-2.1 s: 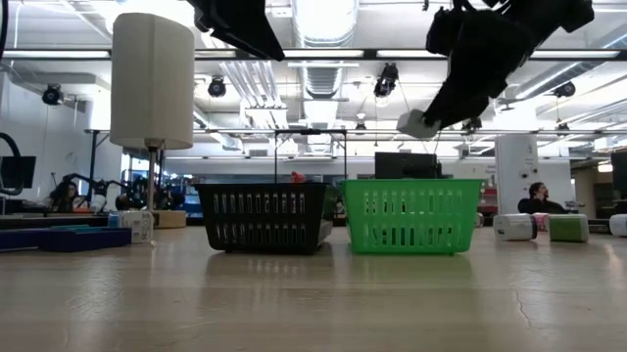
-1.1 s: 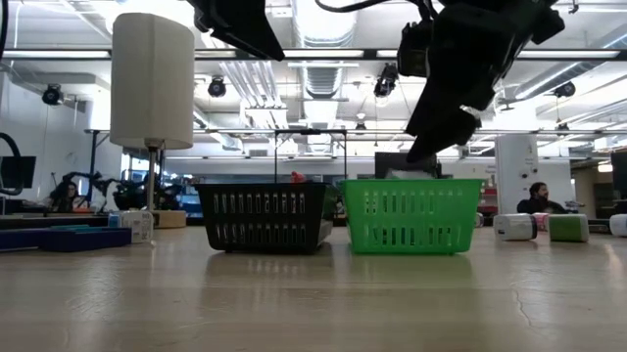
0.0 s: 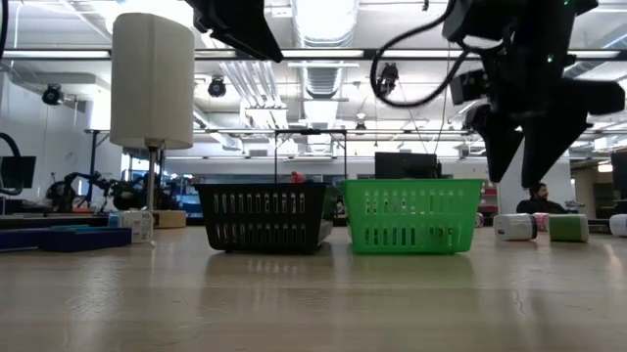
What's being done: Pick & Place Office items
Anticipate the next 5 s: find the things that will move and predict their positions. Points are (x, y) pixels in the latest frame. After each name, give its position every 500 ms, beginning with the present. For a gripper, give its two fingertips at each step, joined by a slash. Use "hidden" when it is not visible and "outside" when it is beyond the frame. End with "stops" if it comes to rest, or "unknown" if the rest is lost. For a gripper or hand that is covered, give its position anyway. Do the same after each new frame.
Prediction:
white charger with dark trim: (515, 227) (515, 227) (510, 222) (503, 207) (473, 141) (432, 88) (410, 111) (402, 138) (402, 156) (400, 198) (400, 202)
robot's left gripper: (266, 58)/(282, 59) (266, 58)/(281, 60) (265, 59)/(280, 60) (265, 59)/(280, 61) (265, 59)/(280, 61) (264, 60)/(279, 62) (264, 61)/(278, 63) (263, 61)/(278, 63) (261, 63)/(276, 65) (261, 63)/(276, 65) (249, 73)/(262, 79)
robot's right gripper: (528, 188)/(496, 183) (537, 226)/(504, 213) (535, 241)/(507, 230) (511, 220)/(500, 215) (478, 151)/(473, 150) (428, 76)/(424, 86) (410, 114)/(409, 123) (395, 147)/(394, 153) (403, 161)/(402, 166) (411, 159)/(404, 165) (451, 94)/(444, 101)

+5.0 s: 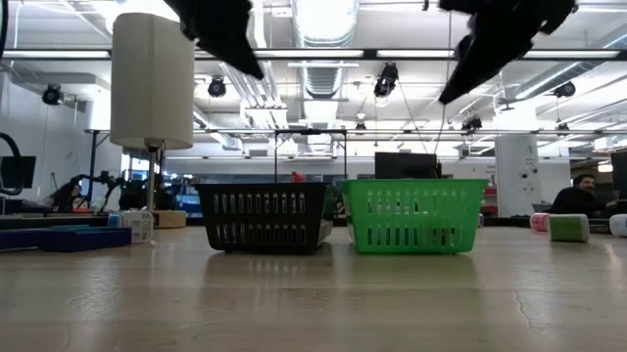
robot's left gripper: (249, 73)/(262, 79) (182, 121)/(186, 116) (166, 125)/(170, 111) (173, 123)/(161, 112) (154, 147)/(116, 149) (152, 174)/(112, 183) (155, 189)/(110, 203) (168, 188)/(124, 203) (159, 196)/(113, 210) (153, 201)/(106, 216) (148, 219)/(97, 235)
robot's right gripper: (451, 94)/(444, 101) (472, 68)/(465, 82) (466, 43)/(459, 59) (457, 36)/(451, 53) stops

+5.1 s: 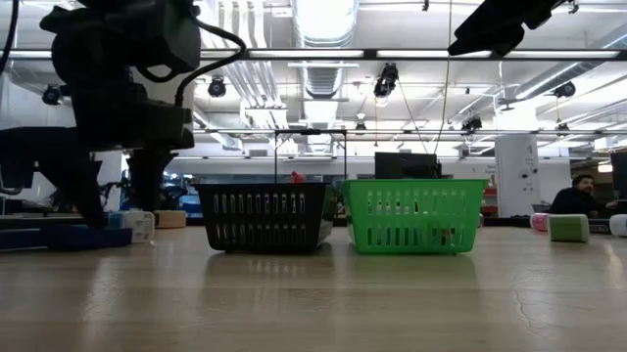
blue and white USB charger: (132, 227) (145, 226) (146, 226) (146, 226) (146, 226) (150, 220) (189, 182) (274, 102) (318, 25) (323, 13) (326, 5)
flat dark blue box: (87, 238) (98, 236) stops
robot's left gripper: (150, 219)/(100, 235) (164, 215)/(122, 230) (166, 216)/(124, 230) (169, 217)/(126, 229) (161, 225)/(124, 233) (153, 227)/(133, 232) (212, 182)/(199, 186) (293, 97)/(286, 92) (324, 20)/(319, 1) (330, 5)/outside (332, 12)/outside
robot's right gripper: (457, 37)/(450, 53) (457, 37)/(450, 53) (457, 37)/(450, 53) (457, 38)/(450, 53) (457, 38)/(450, 53) (457, 38)/(450, 53) (457, 38)/(450, 53) (460, 47)/(451, 59) (461, 24)/(436, 27) (454, 12)/(425, 15) outside

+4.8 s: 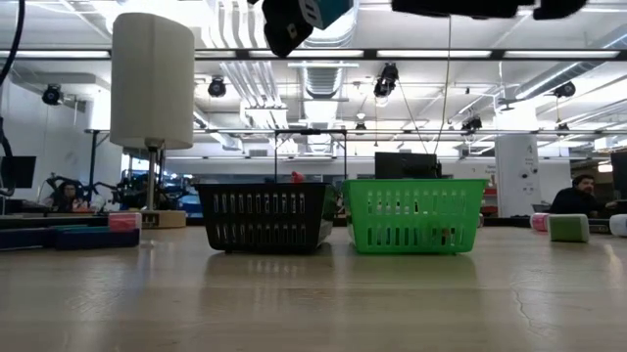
blue and white USB charger: (325, 6) (327, 4) (324, 9) (322, 12) (320, 12) (324, 17) (348, 31) (400, 54) (441, 76) (444, 98) (445, 118)
robot's left gripper: (333, 11)/outside (337, 9)/outside (332, 15)/outside (332, 17)/outside (331, 16)/outside (333, 28)/outside (288, 57)/(277, 11) (275, 47)/(266, 14) (269, 42)/(270, 42) (291, 23)/(302, 19) (278, 49)/(289, 54)
robot's right gripper: (419, 4)/(393, 5) outside outside (333, 10)/(315, 2) (332, 9)/(317, 3) (336, 16)/(322, 11) (357, 44)/(342, 37) (409, 52)/(396, 48) (454, 88)/(444, 92) (447, 91)/(438, 99) (446, 121)/(439, 130)

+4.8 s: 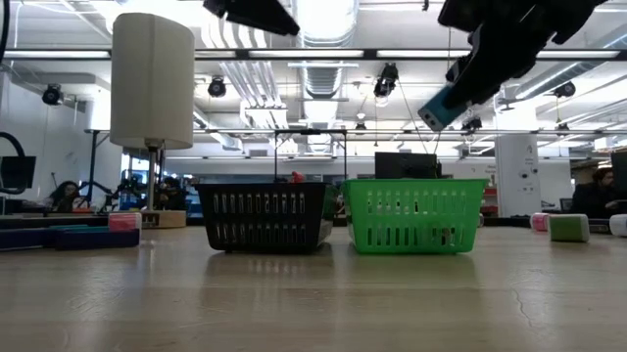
blue and white USB charger: (444, 108) (448, 133) (445, 144) (434, 158) (400, 181) (403, 191) stops
robot's left gripper: (287, 33)/(298, 33) (265, 35)/(276, 31) (243, 9)/outside outside outside (235, 1)/outside outside outside outside stops
robot's right gripper: (447, 107)/(439, 116) (452, 129)/(443, 141) (451, 117)/(442, 133) (429, 152)/(422, 165) (405, 184)/(399, 190) (401, 160)/(394, 170) (412, 95)/(422, 101) (409, 128)/(431, 138) (384, 162)/(410, 168) (405, 190)/(432, 189) (407, 200)/(435, 200)

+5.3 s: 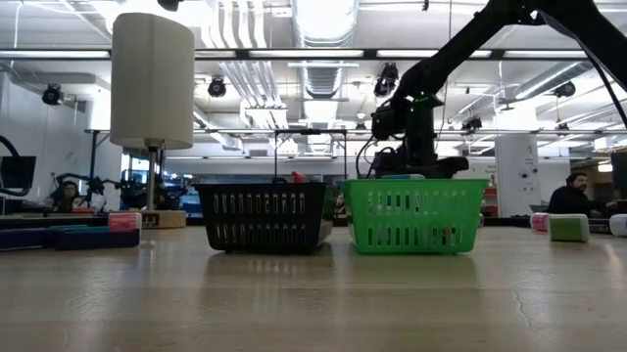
white plug adapter: hidden hidden hidden hidden hidden (407, 130) (397, 63) (377, 16) (372, 47) (390, 111) (408, 175)
robot's right gripper: (406, 206)/(434, 206) (398, 216)/(426, 219) (402, 221)/(429, 224) (405, 222)/(420, 224) (405, 199)/(418, 202) (400, 128)/(409, 133) (392, 57)/(398, 65) (375, 3)/(375, 20) (364, 60)/(364, 76) (374, 161)/(376, 172) (407, 180)/(409, 192)

